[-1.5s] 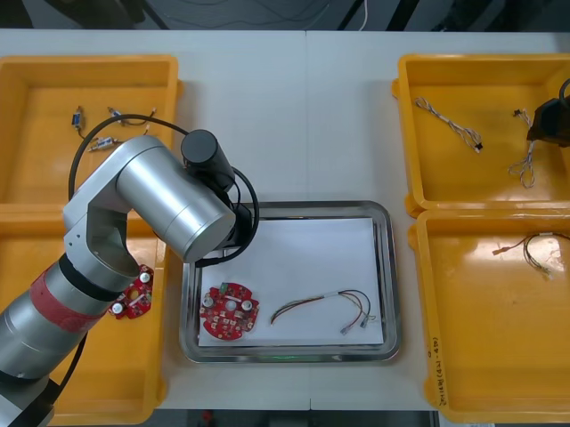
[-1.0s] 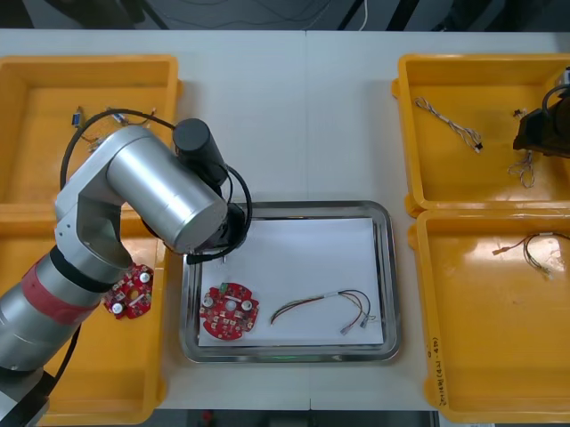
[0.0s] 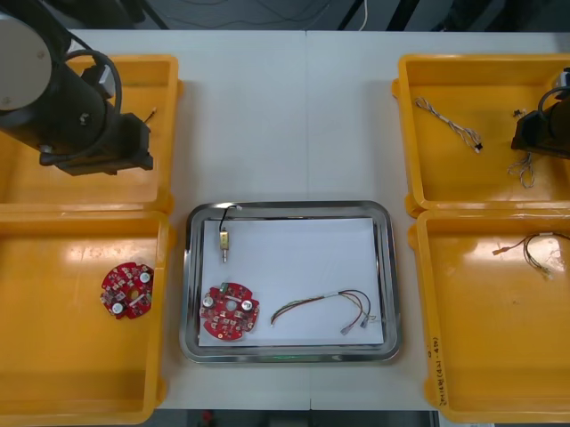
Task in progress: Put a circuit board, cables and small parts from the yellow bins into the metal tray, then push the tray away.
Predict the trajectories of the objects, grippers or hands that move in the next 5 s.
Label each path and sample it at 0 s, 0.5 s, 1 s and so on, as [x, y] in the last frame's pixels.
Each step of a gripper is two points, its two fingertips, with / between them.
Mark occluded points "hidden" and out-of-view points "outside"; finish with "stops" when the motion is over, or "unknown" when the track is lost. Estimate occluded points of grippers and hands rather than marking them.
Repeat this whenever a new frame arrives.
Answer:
white wire bundle: [525, 149] [525, 149] [525, 149] [531, 136] [543, 113] [554, 91] [506, 122] [442, 167] [379, 212] [351, 232] [323, 252]
small silver motor with black lead: hidden hidden [110, 141] [110, 142] [109, 142] [109, 142] [107, 141] [106, 138] [104, 136] [95, 139] [86, 141]
left gripper: [124, 162]/[145, 155] [114, 157]/[125, 146] [105, 152]/[104, 137] [102, 149]/[98, 135] [105, 148]/[102, 136] [108, 147]/[105, 138] [107, 146]/[104, 138] [105, 146]/[102, 137] [103, 145]/[100, 136] [95, 147]/[91, 138] [86, 149]/[82, 141]
right gripper: [514, 146]/[541, 151] [516, 145]/[537, 149] [518, 144]/[534, 148] [529, 129]/[540, 132] [545, 105]/[553, 108] [561, 81]/[566, 84] [509, 114]/[514, 117] [440, 161]/[446, 163] [371, 207]/[378, 210] [345, 229]/[351, 231] [318, 251]/[324, 253]

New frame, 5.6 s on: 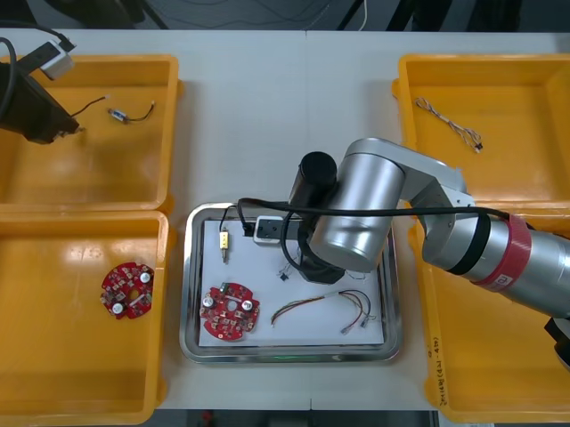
small silver motor with black lead: [65, 122] [68, 124] [68, 122] [70, 109] [73, 98] [70, 96] [83, 114] [134, 181] stops
small silver geared motor: [69, 131] [70, 138] [70, 137] [73, 127] [78, 121] [75, 119] [78, 124] [100, 148] stops
left gripper: [64, 132]/[58, 123] [66, 133]/[60, 124] [66, 131]/[60, 122] [69, 115]/[63, 108] [74, 104]/[67, 97] [71, 101]/[64, 94] [74, 101]/[59, 95] [82, 97]/[39, 98] [72, 99]/[27, 101] [57, 114]/[12, 118] [50, 120]/[8, 124]
right gripper: [317, 258]/[323, 260] [311, 259]/[332, 262] [315, 256]/[341, 262] [344, 206]/[372, 218] [400, 162]/[428, 174] [491, 165]/[524, 175] [543, 187]/[568, 196] [549, 222]/[568, 231] stops

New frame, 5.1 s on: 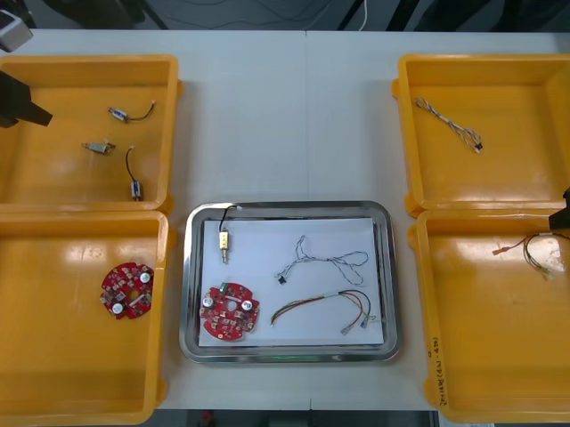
small silver motor with black lead: [134, 181] [134, 181] [134, 181] [134, 181] [134, 181] [134, 181] [134, 181] [134, 181] [133, 181] [127, 176] [119, 169]
left gripper: [49, 121]/[8, 125] [79, 137]/[45, 140] [108, 153]/[82, 154] [128, 170]/[105, 172] [141, 184]/[121, 187] [138, 185]/[118, 186] [138, 187]/[116, 188] [145, 189]/[126, 190] [140, 186]/[128, 187] [133, 181]/[122, 182] [125, 174]/[114, 175]

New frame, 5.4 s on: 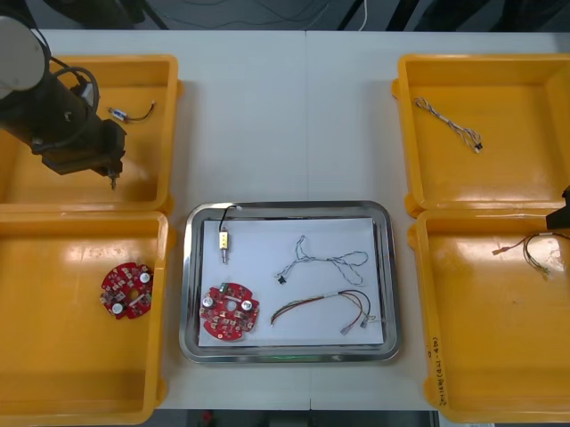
small silver motor with black lead: [113, 164] [103, 136] [115, 111] [175, 135] [213, 189] [231, 214] hidden hidden hidden [240, 234] [240, 234]
left gripper: [118, 169]/[108, 170] [109, 142]/[98, 143] [121, 117]/[110, 118] [181, 141]/[168, 141] [218, 193]/[207, 194] [237, 217]/[226, 219] [247, 232]/[236, 235] [250, 236]/[235, 241] [253, 234]/[234, 240] [231, 211]/[209, 219] [171, 183]/[145, 191]

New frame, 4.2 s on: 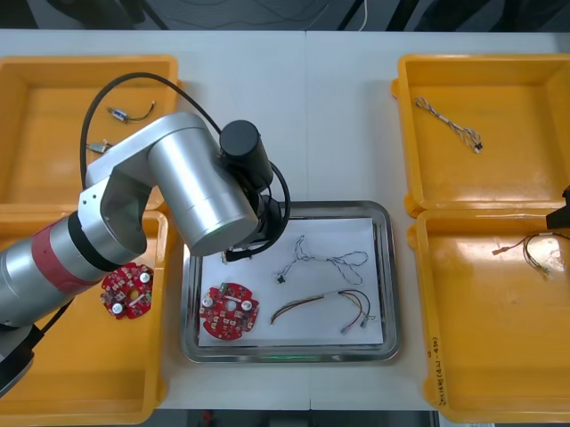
left gripper: [255, 232]/[235, 239] [215, 197]/[192, 206] [142, 174]/[113, 181] [71, 162]/[39, 167] [19, 190]/[0, 193] [7, 210]/[0, 212] [13, 214]/[0, 218] [19, 219]/[0, 224] [24, 222]/[0, 229] stops
right gripper: [547, 222]/[568, 231] [547, 222]/[568, 231] [536, 222]/[566, 234] [512, 226]/[546, 241] [439, 247]/[468, 262] [389, 271]/[415, 287] [355, 295]/[382, 305] [320, 318]/[349, 324] [291, 338]/[322, 340] [287, 345]/[317, 345] [285, 350]/[315, 349]

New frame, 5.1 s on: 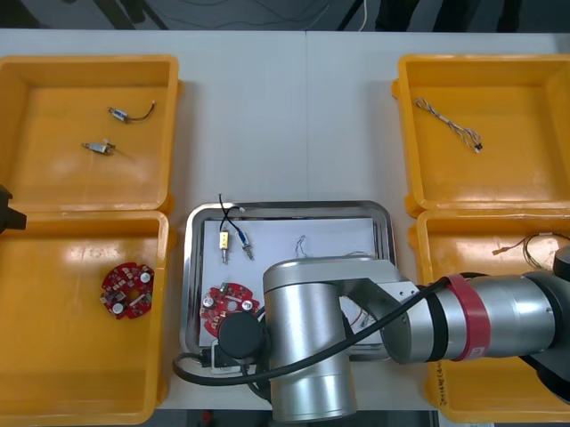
white wire bundle: [324, 262] [324, 262] [324, 262] [324, 261] [324, 260] [323, 256] [321, 239] [321, 209] [318, 188] [318, 169] [318, 151]
small silver motor with black lead: [240, 234] [240, 234] [240, 234] [240, 234] [240, 232] [239, 228] [239, 212] [239, 185] [237, 164] [237, 145] [240, 126]
small brass-coloured motor with black lead: [224, 237] [224, 237] [224, 237] [224, 236] [224, 234] [223, 230] [223, 214] [225, 187] [223, 166] [224, 146] [227, 128]
metal tray lined with white paper: [289, 281] [289, 281] [289, 281] [289, 281] [289, 279] [287, 275] [286, 256] [287, 224] [285, 202] [285, 181] [286, 161]
round red circuit board: [229, 311] [229, 311] [229, 311] [229, 311] [229, 309] [227, 304] [227, 286] [229, 256] [227, 233] [228, 210] [229, 189]
multicoloured cable harness: [328, 307] [328, 307] [328, 307] hidden hidden [325, 301] [325, 283] [325, 251] [322, 227] [321, 206] [322, 187]
right gripper: [285, 350]/[315, 350] [285, 350]/[315, 350] [285, 352]/[315, 351] [283, 358]/[313, 357] [282, 357]/[312, 356] [281, 352]/[311, 351] [283, 331]/[314, 330] [286, 295]/[316, 294] [283, 270]/[313, 269] [281, 247]/[311, 246] [279, 224]/[309, 223]

